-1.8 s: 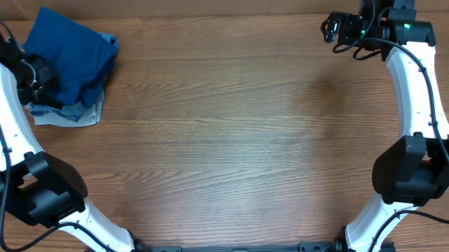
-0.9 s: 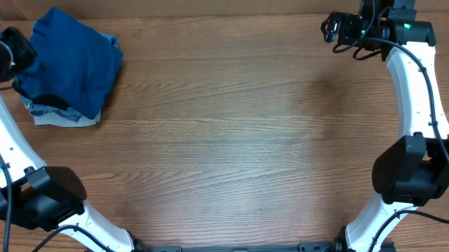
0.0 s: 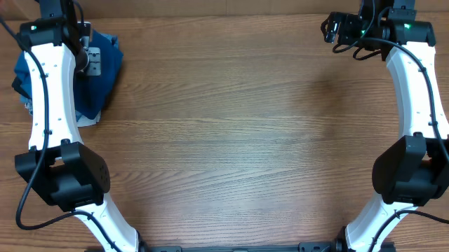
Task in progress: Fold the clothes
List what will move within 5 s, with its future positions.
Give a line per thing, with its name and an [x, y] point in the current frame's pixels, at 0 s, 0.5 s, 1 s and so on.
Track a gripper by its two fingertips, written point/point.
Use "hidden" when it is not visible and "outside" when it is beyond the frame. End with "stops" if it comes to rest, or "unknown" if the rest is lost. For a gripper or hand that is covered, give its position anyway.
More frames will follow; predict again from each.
robot's left gripper: [86, 75]/[86, 75] [38, 84]/[39, 83] [27, 91]/[43, 84] [8, 79]/[39, 66] [75, 9]/[76, 8] [64, 53]/[67, 52] [33, 35]/[54, 26] [82, 86]/[82, 86] [80, 79]/[83, 76] [81, 19]/outside [81, 19]/outside

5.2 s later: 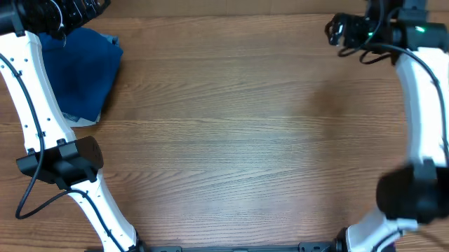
robot's left gripper: [81, 19]/outside [81, 19]/outside [81, 19]/outside [81, 19]/outside [81, 19]/outside [81, 19]/outside outside/[33, 107] [63, 146]/[101, 128] [103, 135]/[141, 131] [110, 146]/[146, 143] [103, 153]/[140, 146]
robot's right gripper: [326, 29]/[359, 33] [382, 203]/[446, 174] [313, 142]/[353, 128] [306, 149]/[342, 136] stops

